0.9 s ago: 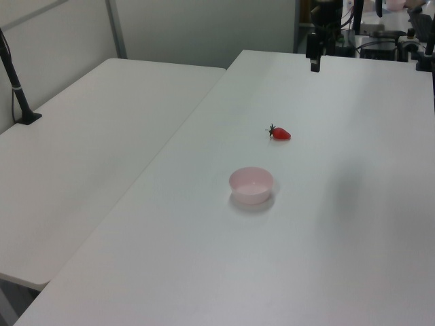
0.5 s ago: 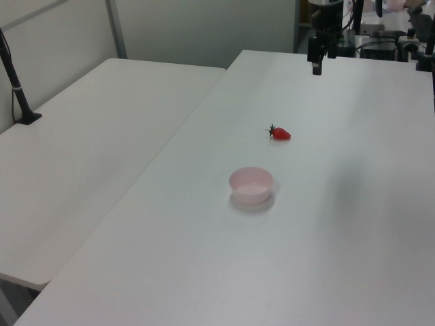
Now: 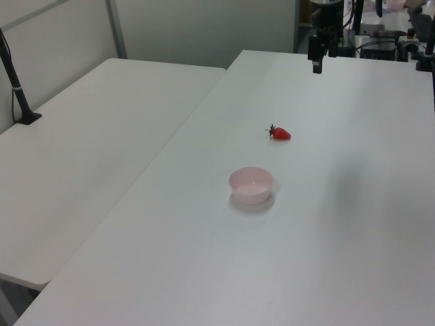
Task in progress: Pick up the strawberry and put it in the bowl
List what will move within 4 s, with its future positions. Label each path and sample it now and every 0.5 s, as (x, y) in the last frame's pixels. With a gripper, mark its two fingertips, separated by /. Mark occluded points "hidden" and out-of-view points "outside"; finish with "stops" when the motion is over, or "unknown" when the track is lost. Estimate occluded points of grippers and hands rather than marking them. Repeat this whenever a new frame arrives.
red strawberry: (279, 134) (279, 134) (279, 134) (279, 134) (276, 135) (260, 138) (252, 162) (251, 190) (254, 187)
gripper: (331, 57)/(317, 72) (314, 74)/(304, 89) (294, 97)/(285, 111) (282, 126)/(275, 138) (279, 132)/(275, 139) (261, 136)/(255, 144) (254, 158)/(248, 166) (256, 153)/(244, 173) (288, 93)/(277, 113)

